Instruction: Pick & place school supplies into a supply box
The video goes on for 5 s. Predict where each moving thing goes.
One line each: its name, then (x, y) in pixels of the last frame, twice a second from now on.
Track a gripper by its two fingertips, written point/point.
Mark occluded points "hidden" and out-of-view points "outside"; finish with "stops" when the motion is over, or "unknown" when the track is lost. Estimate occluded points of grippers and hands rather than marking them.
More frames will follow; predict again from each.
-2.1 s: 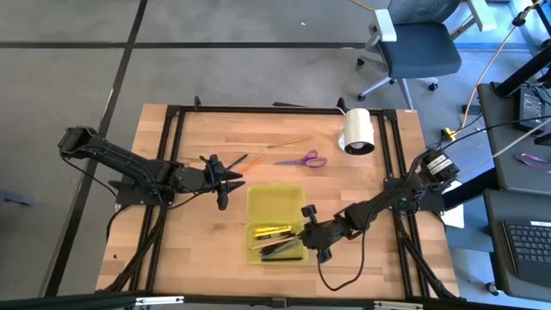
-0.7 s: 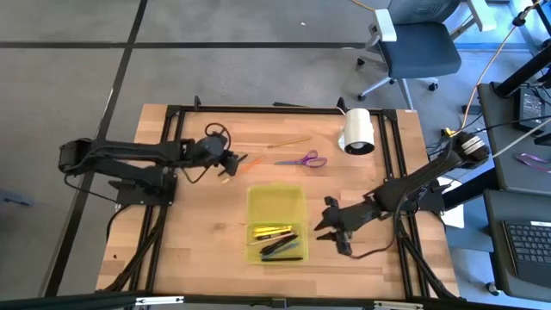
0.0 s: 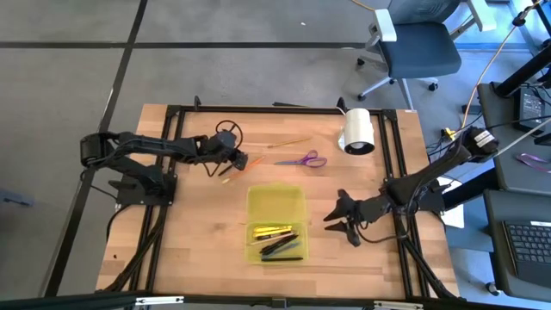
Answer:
dark pen: (232, 165) (232, 165) (232, 165) (232, 165) (232, 165) (236, 168) (251, 184) (266, 201) (282, 228) (283, 239) (281, 238)
robot's left gripper: (239, 151)/(243, 154) (237, 154)/(245, 159) (234, 155)/(241, 161) (233, 159)/(240, 165) (232, 161)/(237, 165) (234, 163)/(236, 165) (243, 162)/(243, 162) (267, 194)/(268, 194) (285, 235)/(285, 236) (285, 240)/(285, 241) (284, 238)/(285, 242)
robot's right gripper: (324, 228)/(323, 221) (331, 221)/(330, 213) (329, 216)/(329, 208) (329, 216)/(329, 208) (329, 216)/(329, 208) (330, 215)/(329, 208) (330, 215)/(329, 207) (328, 207)/(328, 199) stops

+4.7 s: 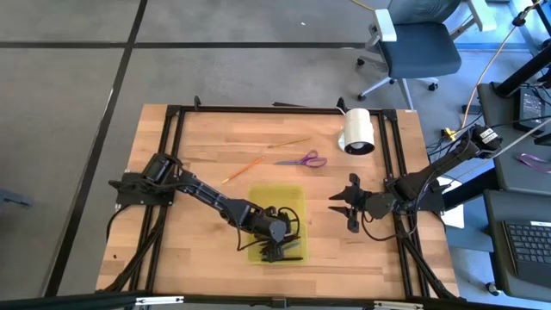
orange pencil: (243, 170) (243, 170) (243, 170) (243, 170) (243, 170) (243, 170) (243, 170) (243, 170) (243, 170) (247, 170) (263, 174)
robot's left gripper: (285, 239)/(286, 241) (285, 235)/(287, 240) (262, 179)/(267, 188) (245, 165)/(248, 176) (239, 159)/(243, 170) (228, 165)/(234, 172) (227, 171)/(233, 178) (225, 178)/(231, 185) (225, 181)/(229, 185) (228, 182)/(228, 183) (252, 179)/(252, 179)
robot's right gripper: (328, 207)/(329, 199) (329, 207)/(330, 199) (329, 207)/(330, 199) (327, 198)/(329, 191) (325, 190)/(328, 183) stops

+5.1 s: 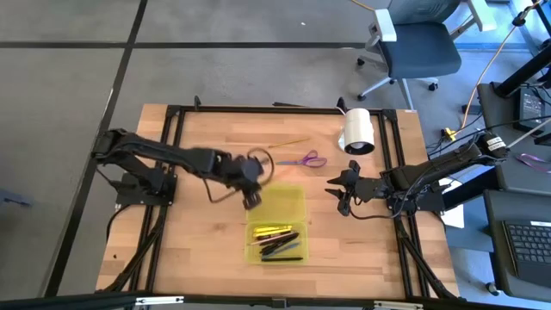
orange pencil: (266, 175) (288, 229) (288, 232) (279, 237) (274, 239) stops
robot's left gripper: (259, 186)/(259, 187) (263, 239)/(263, 240) (257, 250)/(258, 250) (254, 251)/(254, 252) (253, 248)/(255, 252) (263, 222)/(265, 226) (258, 161)/(259, 166) (255, 139)/(257, 142) (252, 147)/(254, 149) stops
robot's right gripper: (325, 189)/(327, 182) (326, 196)/(327, 189) (327, 197)/(329, 190) (327, 198)/(329, 191) (327, 198)/(328, 191) (324, 194)/(326, 187) (324, 158)/(327, 152) (317, 156)/(319, 143) (315, 164)/(314, 152) (315, 164)/(314, 156) (315, 165)/(315, 161)

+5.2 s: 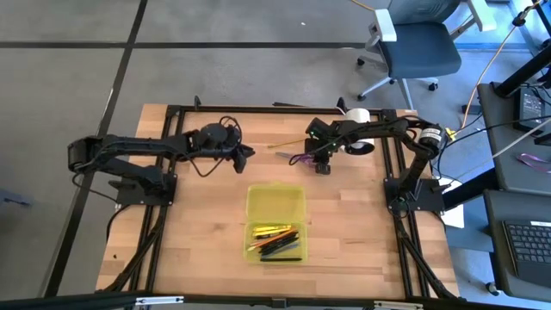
purple scissors: (302, 158) (295, 184) (288, 209) (281, 229) (277, 237) (278, 238) (279, 241) (280, 246) stops
robot's left gripper: (253, 150)/(255, 153) (255, 160)/(257, 163) (255, 163)/(257, 166) (254, 170)/(256, 172) (253, 176)/(255, 178) (252, 177)/(254, 179) (252, 177)/(254, 179) (253, 177)/(255, 179) (260, 160)/(261, 163) (260, 146)/(261, 149) (259, 144)/(262, 153)
robot's right gripper: (315, 164)/(315, 161) (316, 168)/(316, 164) (314, 215)/(314, 212) (293, 242)/(294, 239) (292, 246)/(292, 242) (292, 245)/(293, 241) (293, 246)/(293, 241) (293, 247)/(293, 241) (295, 228)/(294, 223) (308, 197)/(308, 192) (310, 182)/(312, 178)

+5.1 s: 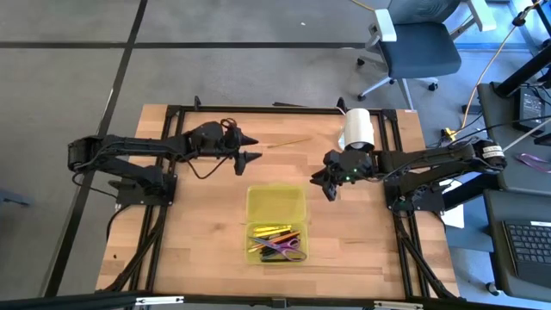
yellow pencil: (289, 143) (289, 143) (289, 143) (289, 143) (289, 143) (287, 145) (283, 152) (278, 158) (276, 187) (278, 226) (278, 237)
robot's left gripper: (259, 143)/(262, 154) (266, 137)/(270, 148) (270, 135)/(275, 145) (274, 139)/(278, 149) (271, 146)/(274, 152) (271, 155)/(271, 155) (269, 159)/(269, 159) (263, 158)/(263, 158) (260, 186)/(260, 186) (259, 232)/(259, 232) (258, 243)/(258, 243)
robot's right gripper: (310, 181)/(312, 177) (310, 179)/(312, 175) (310, 180)/(313, 176) (311, 180)/(313, 176) (311, 180)/(313, 176) (311, 180)/(313, 176) (312, 189)/(314, 185) (313, 192)/(314, 188) (322, 199)/(324, 194) (331, 205)/(331, 200) (333, 209)/(333, 204)

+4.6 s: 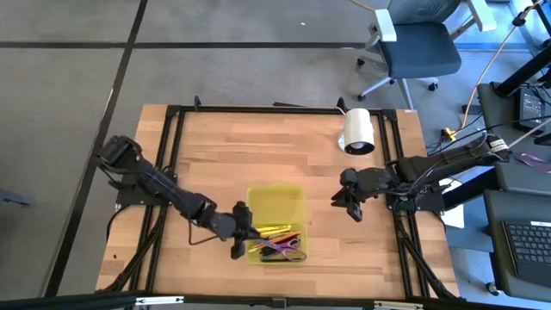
robot's left gripper: (260, 235)/(260, 236) (258, 243)/(258, 243) (256, 241)/(257, 244) (259, 237)/(260, 240) (257, 226)/(257, 226) (245, 212)/(245, 212) (245, 209)/(247, 215) (243, 211)/(246, 226) (241, 210)/(244, 226) (243, 216)/(248, 230) (245, 214)/(250, 229)
robot's right gripper: (331, 205)/(332, 200) (333, 209)/(333, 204) (333, 209)/(333, 204) (328, 202)/(329, 196) (317, 211)/(317, 204) (315, 213)/(316, 198) (315, 213)/(316, 199) (313, 213)/(315, 199) (313, 211)/(315, 197) (313, 215)/(314, 201) (308, 214)/(310, 200)

